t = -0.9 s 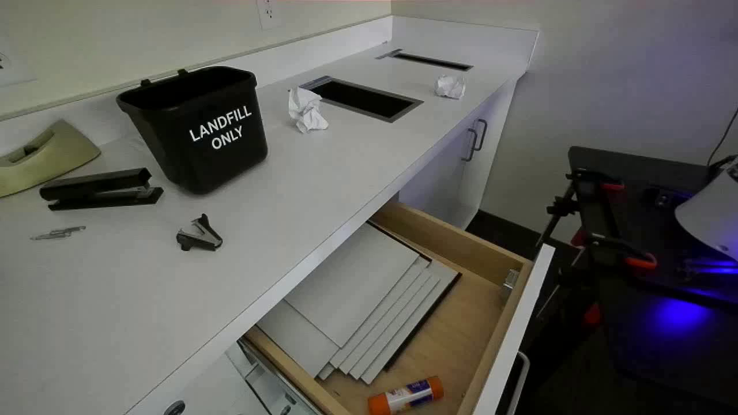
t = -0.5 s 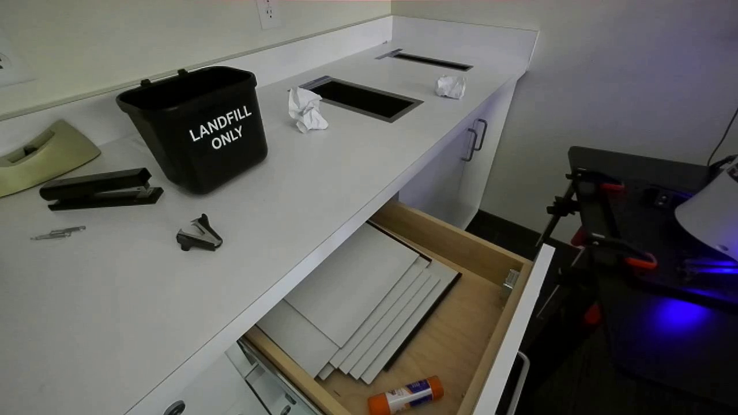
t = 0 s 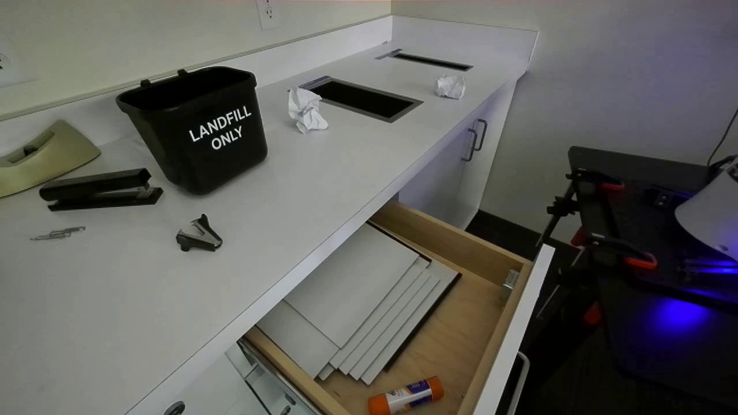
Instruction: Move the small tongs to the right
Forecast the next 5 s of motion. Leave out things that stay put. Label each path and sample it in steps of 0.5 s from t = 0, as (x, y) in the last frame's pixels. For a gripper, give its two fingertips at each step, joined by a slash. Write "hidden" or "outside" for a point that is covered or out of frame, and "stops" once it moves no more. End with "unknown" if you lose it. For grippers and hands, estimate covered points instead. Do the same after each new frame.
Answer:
gripper: outside outside (338, 50)/(303, 51) (334, 49)/(295, 51) (291, 106)/(236, 127) (265, 160)/(209, 192) (246, 186)/(192, 222) (236, 203)/(183, 239) (229, 215)/(178, 252) (221, 226)/(184, 253) (206, 232)/(191, 243)

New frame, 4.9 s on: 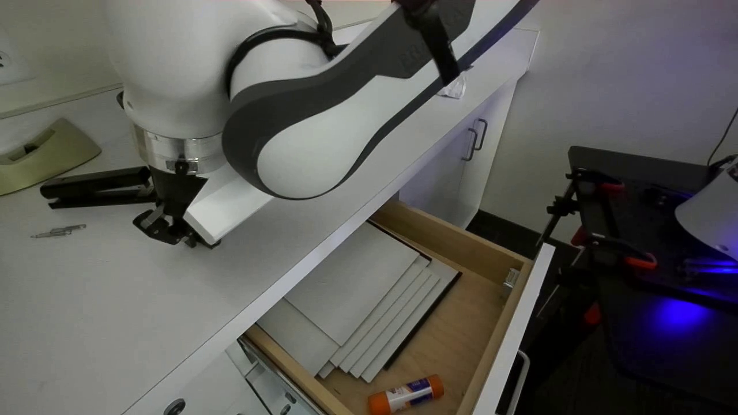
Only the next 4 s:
small black staple remover tongs: (202, 235) (208, 226) (263, 167) (337, 140) (381, 130) (379, 129) (377, 135) (375, 141) (374, 141)
gripper: (206, 232)/(191, 243) (211, 224)/(196, 235) (261, 166)/(246, 172) (343, 143)/(329, 146) (387, 135)/(375, 135) (383, 135)/(371, 133) (382, 140)/(369, 139) (382, 146)/(366, 144) (389, 135)/(351, 131)

